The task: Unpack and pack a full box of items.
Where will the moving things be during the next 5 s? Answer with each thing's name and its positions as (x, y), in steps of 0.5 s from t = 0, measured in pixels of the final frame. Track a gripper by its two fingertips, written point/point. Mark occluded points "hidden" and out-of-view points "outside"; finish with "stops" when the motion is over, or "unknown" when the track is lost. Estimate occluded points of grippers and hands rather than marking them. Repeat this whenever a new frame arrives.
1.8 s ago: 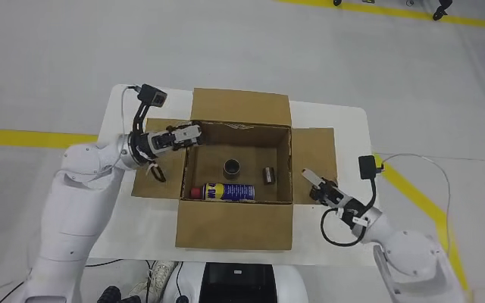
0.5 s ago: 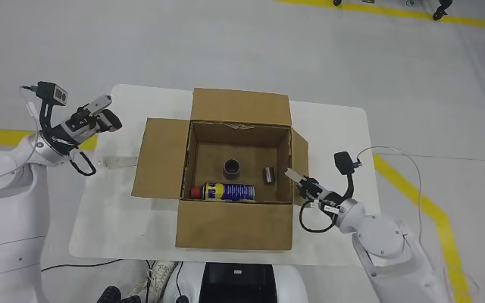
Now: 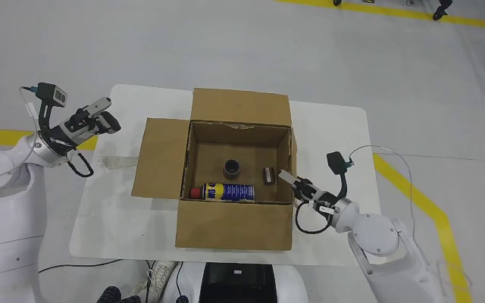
right gripper: (280, 173)/(293, 186) (285, 167)/(297, 180) (265, 166)/(294, 167) (251, 168)/(287, 162) (242, 172)/(278, 164) (233, 176)/(270, 165) (226, 176)/(261, 166) (220, 174)/(254, 165) (214, 173)/(246, 165) (210, 175)/(238, 166) (207, 179)/(231, 168)

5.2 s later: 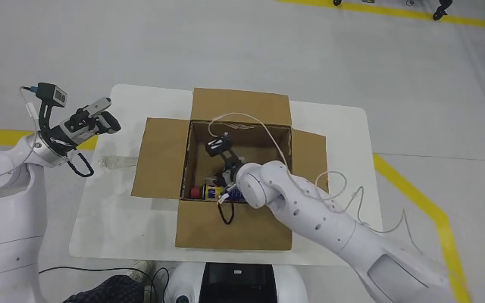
large metal sleeve: hidden (224, 171) (227, 165) (237, 162) (245, 161) (246, 161) (246, 161) (246, 161) (252, 158) (280, 155) (312, 152)
right gripper: (206, 180)/(229, 169) (213, 175)/(227, 168) (218, 167)/(234, 160) (228, 163)/(245, 156) (237, 162)/(254, 155) (237, 162)/(255, 155) (237, 162)/(255, 155) (237, 162)/(255, 155) (246, 158)/(264, 150) (274, 155)/(293, 148) (309, 151)/(329, 147)

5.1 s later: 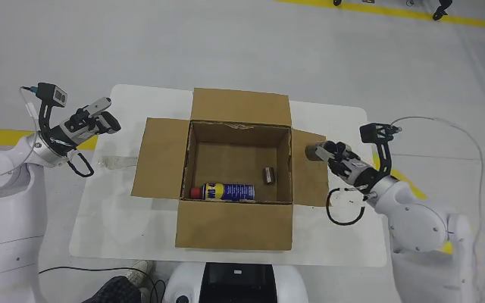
large metal sleeve: (319, 151) (338, 152) (342, 160) (346, 167) (346, 173) (346, 174) (348, 175) (348, 175) hidden hidden hidden
right gripper: (317, 150)/(336, 147) (336, 151)/(354, 149) (338, 160)/(354, 156) (340, 169)/(355, 163) (339, 175)/(352, 168) (339, 176)/(352, 169) (338, 177)/(343, 166) (339, 177)/(344, 151) (321, 173)/(335, 156) (298, 168)/(324, 165) (285, 165)/(317, 170)

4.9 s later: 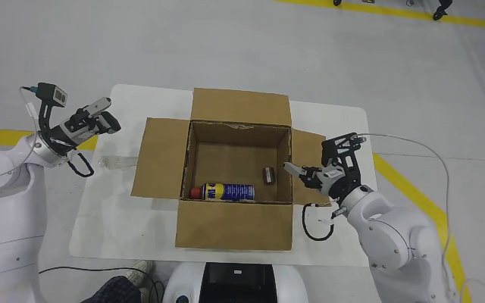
right gripper: (285, 165)/(317, 170) (285, 165)/(317, 170) (284, 165)/(317, 170) (252, 172)/(283, 169) (239, 175)/(270, 169) (236, 176)/(268, 170) (236, 176)/(268, 170) (236, 176)/(268, 170) (236, 176)/(268, 170) (236, 175)/(267, 168) (235, 171)/(267, 161)

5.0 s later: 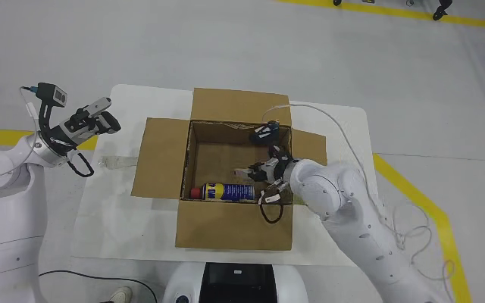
right gripper: (235, 171)/(267, 161) (234, 174)/(265, 167) (234, 174)/(265, 167) (237, 175)/(267, 168) (241, 175)/(269, 169) (243, 176)/(270, 171) (242, 176)/(269, 171) (240, 176)/(268, 171) (245, 176)/(268, 172) (252, 177)/(264, 173) (247, 173)/(261, 169)

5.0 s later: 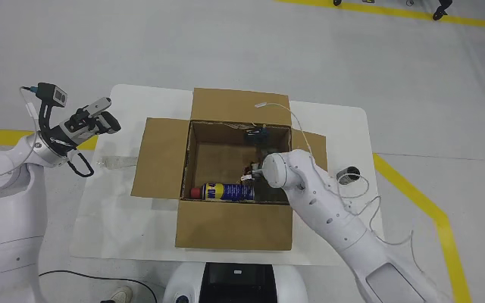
small metal sleeve: (255, 172) (252, 167) (249, 163) (247, 160) (247, 160) (247, 158) (256, 154) (299, 168) (317, 172) (321, 173) (324, 176)
right gripper: (247, 173)/(261, 169) (244, 167)/(258, 163) (241, 161)/(256, 157) (239, 158)/(255, 153) (239, 158)/(255, 153) (239, 156)/(255, 151) (249, 154)/(264, 144) (292, 168)/(308, 158) (311, 173)/(327, 164) (314, 174)/(331, 165) (318, 176)/(334, 167)

